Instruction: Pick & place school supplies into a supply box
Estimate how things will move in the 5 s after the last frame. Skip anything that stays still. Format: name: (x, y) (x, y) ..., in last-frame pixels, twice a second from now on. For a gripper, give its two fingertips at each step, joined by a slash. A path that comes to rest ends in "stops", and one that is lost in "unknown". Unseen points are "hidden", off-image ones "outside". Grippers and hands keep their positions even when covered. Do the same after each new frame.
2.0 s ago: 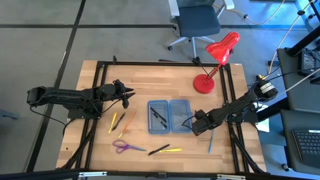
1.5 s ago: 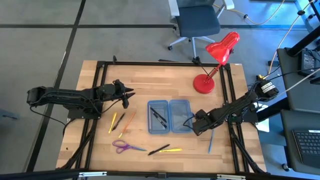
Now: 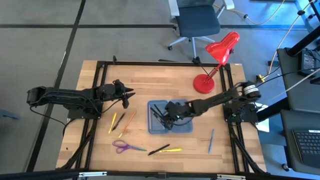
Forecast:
robot's left gripper: (134, 90)/(135, 93) (134, 90)/(135, 93) (134, 90)/(135, 93) (137, 92)/(138, 95) (127, 104)/(128, 107) (123, 112)/(125, 115) (123, 113)/(125, 115) (123, 113)/(125, 115) (121, 112)/(125, 116) (121, 114)/(125, 118) (120, 115)/(123, 119)
robot's right gripper: (164, 118)/(164, 117) (164, 121)/(164, 120) (162, 121)/(164, 119) (175, 121)/(177, 117) (181, 120)/(182, 116) (179, 116)/(180, 112) stops

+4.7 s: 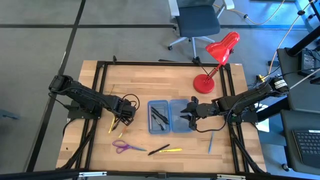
robot's left gripper: (121, 114)/(125, 118) (120, 117)/(123, 120) (122, 117)/(123, 119) (125, 117)/(125, 117) (150, 116)/(150, 117) (161, 118)/(161, 119) (161, 119)/(161, 120) (162, 119)/(161, 120) (162, 118)/(161, 120) (163, 115)/(161, 117) (163, 115)/(161, 117)
robot's right gripper: (180, 117)/(181, 112) (180, 117)/(181, 112) (180, 117)/(181, 112) (180, 117)/(181, 112) (180, 117)/(180, 112) (180, 116)/(180, 112) (178, 119)/(179, 115) (193, 137)/(195, 135) (205, 146)/(208, 144) (202, 147)/(205, 146) (206, 155)/(210, 155)

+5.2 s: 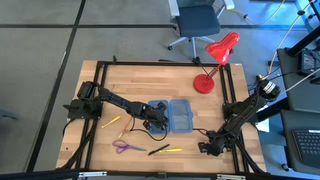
robot's left gripper: (163, 115)/(161, 118) (163, 115)/(161, 117) (163, 115)/(161, 117) (163, 115)/(161, 117) (163, 111)/(161, 114) (156, 99)/(156, 102) (140, 95)/(141, 98) (135, 98)/(136, 101) (130, 100)/(132, 102) (118, 94)/(120, 96) (115, 91)/(117, 92)
robot's right gripper: (207, 155)/(211, 155) (208, 148)/(212, 148) (208, 148)/(212, 148) (210, 148)/(212, 148) (210, 148)/(212, 148) (199, 141)/(200, 141) (186, 132)/(186, 131) (167, 117)/(168, 116) (162, 120)/(163, 119) stops

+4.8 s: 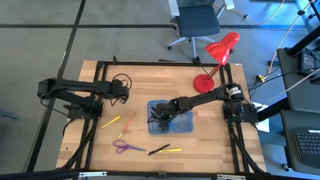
robot's left gripper: (116, 91)/(119, 93) (112, 89)/(115, 91) (113, 85)/(115, 87) (112, 84)/(115, 85) (112, 88)/(115, 88) (113, 89)/(113, 89) (119, 88)/(119, 88) (144, 91)/(144, 91) (162, 106)/(162, 106) (167, 122)/(167, 122) (157, 114)/(157, 114)
robot's right gripper: (163, 120)/(163, 118) (163, 120)/(164, 117) (163, 122)/(164, 119) (170, 126)/(171, 122) (176, 128)/(176, 124) (176, 127)/(177, 123) (177, 127)/(177, 123) (177, 127)/(178, 123) (177, 127)/(178, 123) (178, 128)/(178, 124) (177, 130)/(177, 126)

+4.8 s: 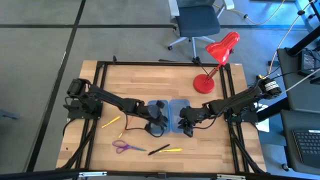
yellow pen: (111, 122) (111, 122) (111, 122) (111, 122) (111, 122) (111, 122) (112, 123) (116, 125) (130, 124) (154, 118) (158, 120)
robot's left gripper: (165, 119)/(165, 119) (147, 113)/(147, 113) (144, 108)/(144, 110) (139, 109)/(142, 115) (123, 110)/(127, 114) (118, 114)/(121, 118) (114, 118)/(117, 121) (116, 119)/(117, 120) (141, 120)/(142, 121) (159, 113)/(160, 114) (162, 115)/(163, 116)

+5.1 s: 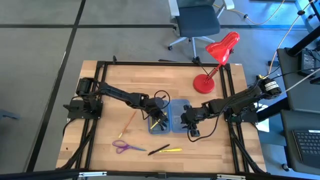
orange pencil with yellow eraser: (127, 125) (127, 125) (127, 125) (127, 125) (127, 125) (127, 125) (127, 125) (128, 125) (132, 123) (145, 120) (159, 116)
robot's left gripper: (162, 116)/(163, 117) (162, 116)/(163, 117) (153, 111)/(157, 115) (132, 121)/(137, 125) (121, 130)/(126, 133) (118, 133)/(123, 136) (118, 134)/(121, 136) (120, 134)/(120, 135) (123, 128)/(124, 128) (136, 125)/(137, 125) (152, 126)/(152, 126)

